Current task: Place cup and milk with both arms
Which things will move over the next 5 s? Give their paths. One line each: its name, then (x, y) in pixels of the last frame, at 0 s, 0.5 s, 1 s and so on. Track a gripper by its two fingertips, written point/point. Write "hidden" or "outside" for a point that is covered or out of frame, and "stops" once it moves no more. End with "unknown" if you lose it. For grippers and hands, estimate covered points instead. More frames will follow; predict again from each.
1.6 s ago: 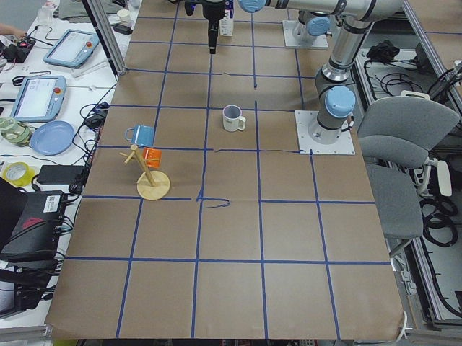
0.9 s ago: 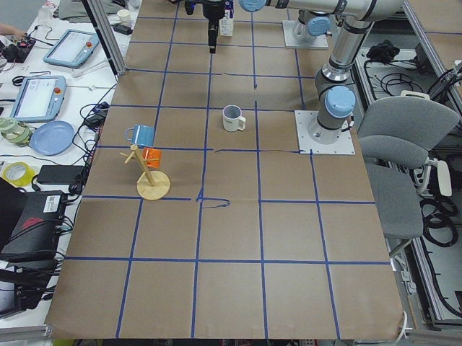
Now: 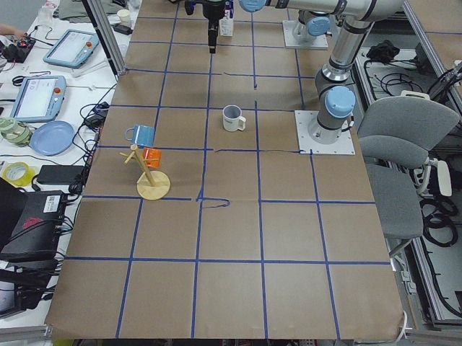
white mug: (233, 118) (233, 118) (233, 118) (233, 118) (233, 118) (233, 118) (233, 118) (233, 118) (227, 110) (225, 85) (229, 71)
robot's left gripper: (213, 53)/(215, 39) (213, 53)/(215, 39) (214, 53)/(215, 39) (215, 58)/(217, 44) (208, 91)/(210, 76) (216, 118)/(219, 103) (226, 125)/(228, 110) (230, 125)/(231, 117) (228, 116)/(228, 115) (222, 83)/(222, 83) (236, 67)/(236, 66)

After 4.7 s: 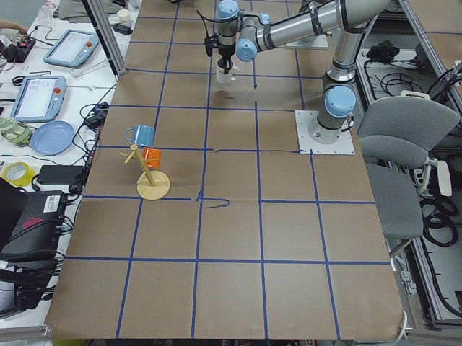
white mug: (226, 71) (230, 71) (234, 70) (238, 69) stops
blue and white milk carton: (226, 18) (226, 18) (226, 18) (226, 18) (226, 18) (226, 18) (226, 17) (225, 17) (227, 23) (229, 32) (231, 41)
robot's left gripper: (227, 74)/(227, 74) (239, 67)/(239, 67) (239, 68)/(238, 65) (224, 61)/(222, 49) (206, 63)/(208, 49) (203, 62)/(207, 48) (205, 63)/(207, 49) (208, 64)/(211, 49) stops
robot's right gripper: outside outside outside outside outside outside (229, 4)/outside (230, 3)/outside (228, 0)/outside (230, 15)/(231, 11) (235, 29)/(235, 25)

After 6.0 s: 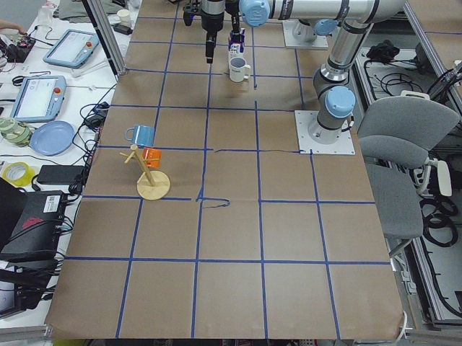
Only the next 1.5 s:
robot's right gripper: (238, 37)/(239, 33) (231, 24)/(232, 14) outside outside

